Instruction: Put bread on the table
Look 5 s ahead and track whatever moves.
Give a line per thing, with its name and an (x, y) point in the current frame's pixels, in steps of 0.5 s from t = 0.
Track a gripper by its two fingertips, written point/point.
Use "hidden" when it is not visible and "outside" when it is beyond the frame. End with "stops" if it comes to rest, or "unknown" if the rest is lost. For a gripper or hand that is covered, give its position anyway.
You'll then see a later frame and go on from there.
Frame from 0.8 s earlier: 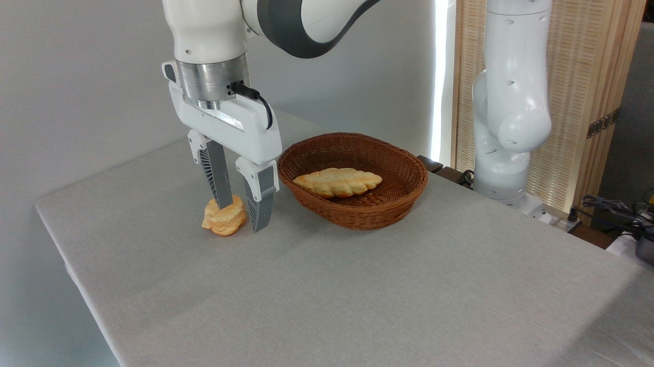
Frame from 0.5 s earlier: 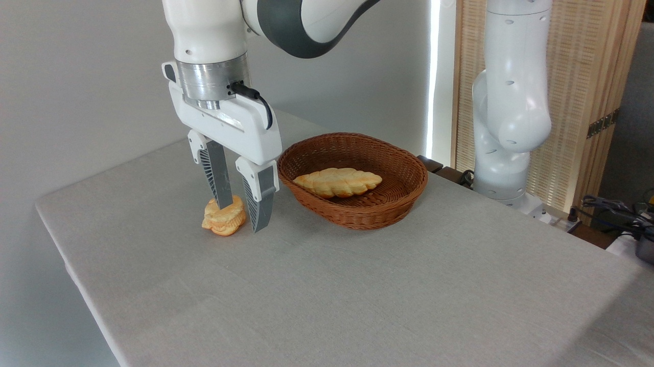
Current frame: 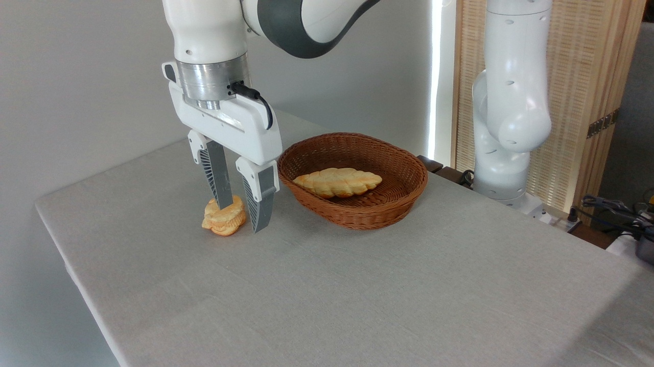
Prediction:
robot gripper: (225, 208)/(256, 231) (226, 209)/(257, 232) (226, 209)/(257, 232) (226, 209)/(257, 232) (228, 208)/(259, 232) (231, 203)/(262, 227) (245, 184)/(273, 207) (275, 176)/(293, 200) (306, 168)/(313, 192) (330, 163)/(329, 186) (332, 167)/(331, 188)

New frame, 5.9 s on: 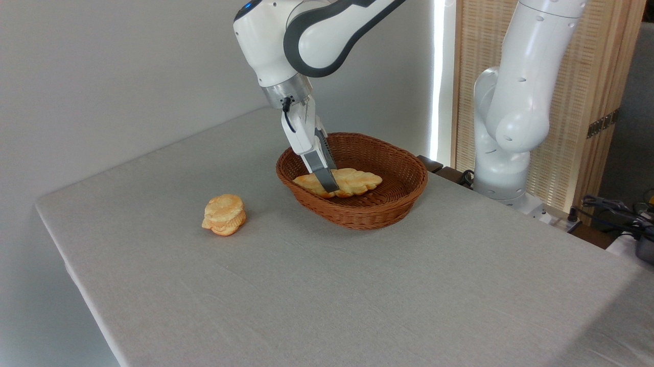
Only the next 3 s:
long braided bread: (338, 182) (311, 185) (284, 187) (256, 190) (253, 204) (250, 219) (247, 233)
robot gripper: (335, 175)/(333, 191) (308, 178)/(307, 192) (281, 180)/(281, 193) (254, 182)/(255, 195) (241, 193)/(250, 209) (227, 204)/(245, 223) (214, 214)/(239, 236)

